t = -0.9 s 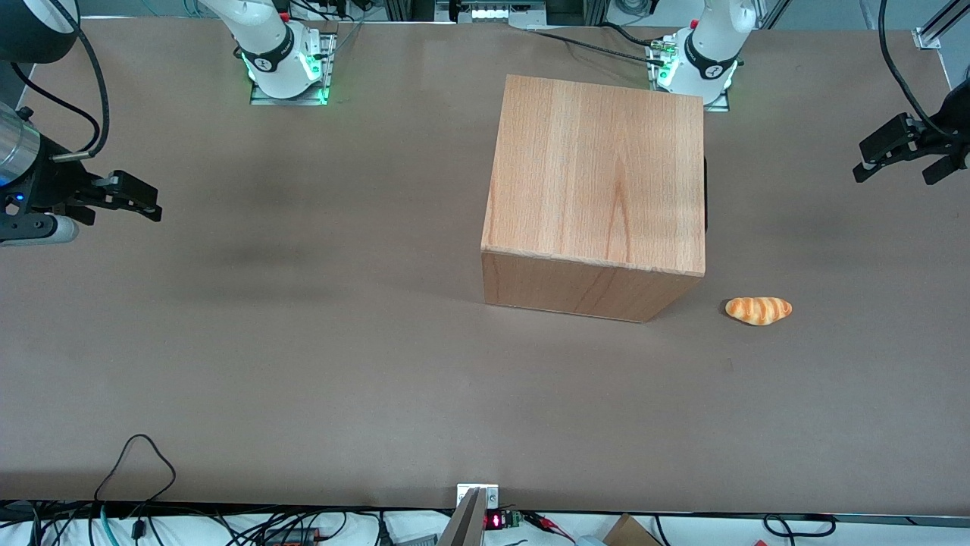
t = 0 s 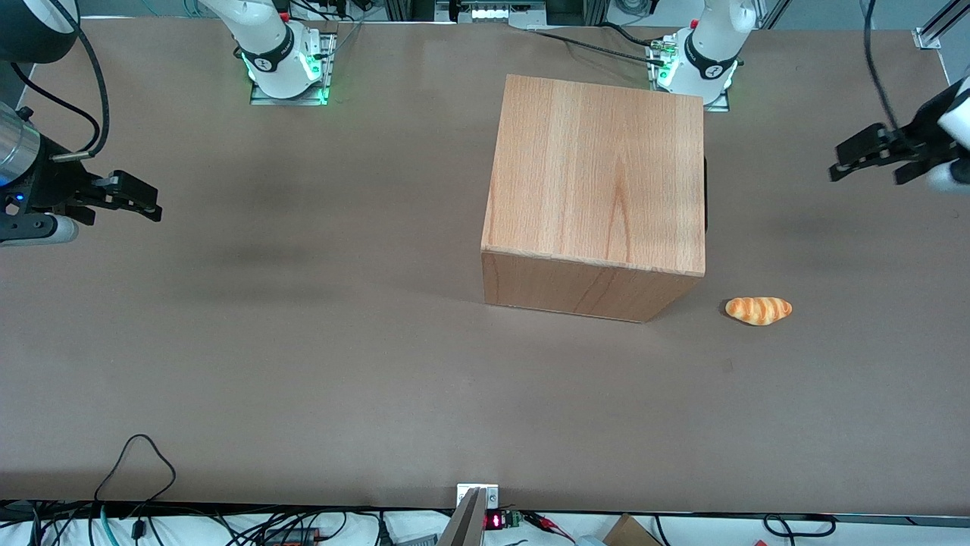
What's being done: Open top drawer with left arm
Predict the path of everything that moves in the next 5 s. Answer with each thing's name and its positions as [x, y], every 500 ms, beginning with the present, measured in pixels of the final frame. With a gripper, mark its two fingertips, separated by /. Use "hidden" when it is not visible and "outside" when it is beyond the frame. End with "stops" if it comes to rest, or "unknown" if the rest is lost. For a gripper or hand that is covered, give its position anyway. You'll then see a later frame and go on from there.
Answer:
wooden top drawer with black handle: [620, 199] [620, 199] [620, 199] [620, 199] [620, 199] [620, 199] [620, 199] [620, 199] [621, 199] [631, 200] [649, 202]
right gripper: [831, 177]/[837, 152] [770, 195]/[778, 174] [740, 205]/[746, 186] [719, 208]/[725, 191] [710, 206]/[716, 191] [703, 208]/[708, 194] [702, 209]/[706, 195] [702, 212]/[705, 198] [702, 214]/[706, 200] [711, 215]/[713, 203] [726, 219]/[728, 208]

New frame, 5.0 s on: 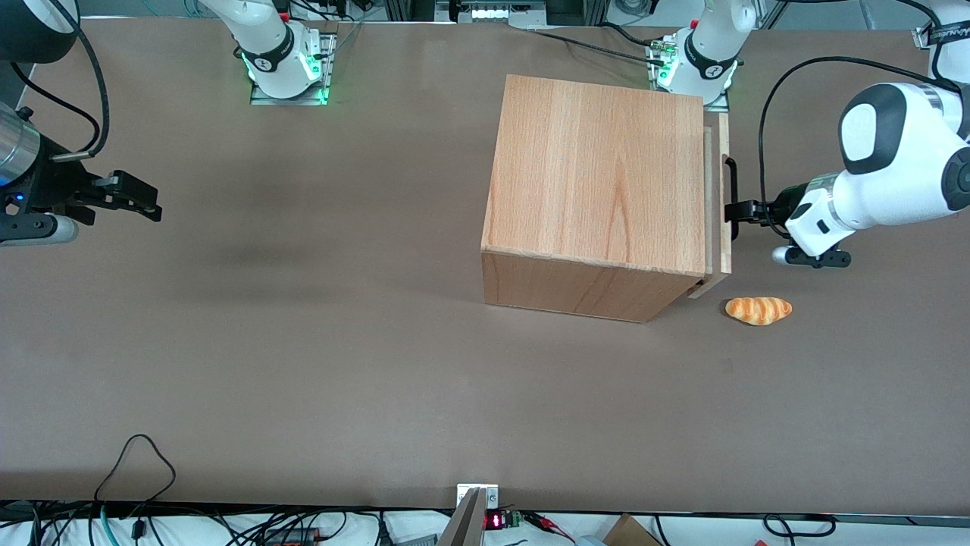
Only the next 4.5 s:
wooden top drawer with black handle: [647, 202] [673, 205] [704, 208] [731, 210] [746, 212] stops
right gripper: [724, 218]/[726, 208] [750, 220]/[753, 209] [786, 223]/[788, 212] [816, 224]/[818, 214] [835, 225]/[838, 214] [850, 232]/[857, 219] [874, 231]/[882, 214] [869, 219]/[878, 199] [852, 198]/[859, 171] [858, 185]/[864, 155]

